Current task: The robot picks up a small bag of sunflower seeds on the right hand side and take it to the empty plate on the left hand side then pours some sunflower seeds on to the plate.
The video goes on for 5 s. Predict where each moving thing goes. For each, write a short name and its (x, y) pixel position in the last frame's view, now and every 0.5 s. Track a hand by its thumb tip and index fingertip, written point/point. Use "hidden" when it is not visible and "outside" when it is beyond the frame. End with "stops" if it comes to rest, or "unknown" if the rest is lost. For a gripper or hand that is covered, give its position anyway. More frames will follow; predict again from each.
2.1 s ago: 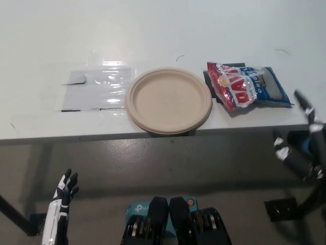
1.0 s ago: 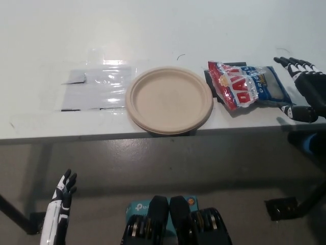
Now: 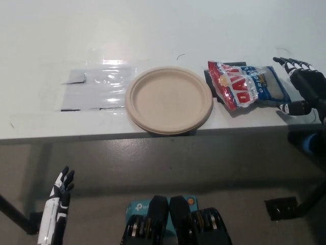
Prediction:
red and blue sunflower seed bag: (248, 86) (247, 85) (246, 84) (245, 84) (244, 83) (244, 83) (244, 81) (245, 81) (246, 82) (236, 75) (228, 69)
left robot hand: (67, 191)/(67, 166) (65, 191)/(66, 166) (64, 191)/(65, 166) (63, 190)/(64, 165) (62, 191)/(63, 165) (61, 191)/(62, 165) (60, 191)/(61, 165) (57, 194)/(57, 168) (52, 199)/(53, 173) (51, 199)/(52, 173) (49, 199)/(50, 173)
right robot hand: (277, 106)/(273, 59) (272, 103)/(268, 56) (263, 103)/(259, 57) (256, 104)/(251, 66) (253, 103)/(253, 72) (251, 102)/(249, 69) (246, 97)/(239, 67) (247, 92)/(243, 68) (248, 92)/(246, 69) (235, 83)/(227, 50) (228, 77)/(222, 43)

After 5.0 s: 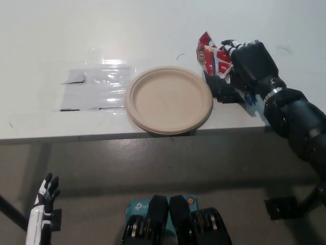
red and blue sunflower seed bag: (228, 69) (220, 71) (211, 76) (210, 79) (215, 72) (214, 70) (213, 73) (209, 68) (212, 67) (210, 62) (202, 63)
left robot hand: (49, 199)/(50, 173) (49, 199)/(50, 173) (48, 198)/(49, 173) (48, 196)/(49, 170) (50, 191)/(51, 165) (48, 190)/(49, 163) (47, 190)/(47, 161) (46, 192)/(45, 162) (44, 197)/(40, 161) (57, 200)/(52, 164) (56, 210)/(50, 172)
right robot hand: (228, 77)/(222, 43) (219, 78)/(207, 43) (208, 82)/(189, 48) (208, 87)/(191, 57) (213, 77)/(200, 54) (210, 75)/(199, 55) (207, 76)/(194, 60) (202, 72)/(184, 57) (204, 71)/(186, 56) (202, 65)/(184, 52) (196, 64)/(176, 54)

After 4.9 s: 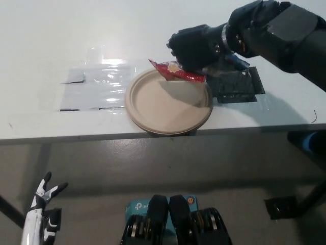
red and blue sunflower seed bag: (202, 65) (203, 54) (196, 38) (184, 55) (194, 37) (194, 54) (193, 65) stops
left robot hand: (57, 210)/(50, 173) (56, 211)/(49, 172) (56, 213)/(46, 175) (53, 216)/(43, 181) (50, 223)/(41, 185) (48, 229)/(38, 187) (45, 231)/(36, 188) (48, 230)/(40, 190) (54, 215)/(46, 181) (67, 189)/(61, 156) (78, 167)/(74, 137)
right robot hand: (196, 66)/(175, 57) (197, 55)/(178, 44) (192, 40)/(171, 29) (185, 56)/(166, 45) (198, 38)/(181, 27) (199, 34)/(184, 24) (200, 38)/(186, 30) (188, 42)/(174, 28) (175, 118)/(153, 92) (185, 176)/(171, 134) (199, 185)/(205, 132)

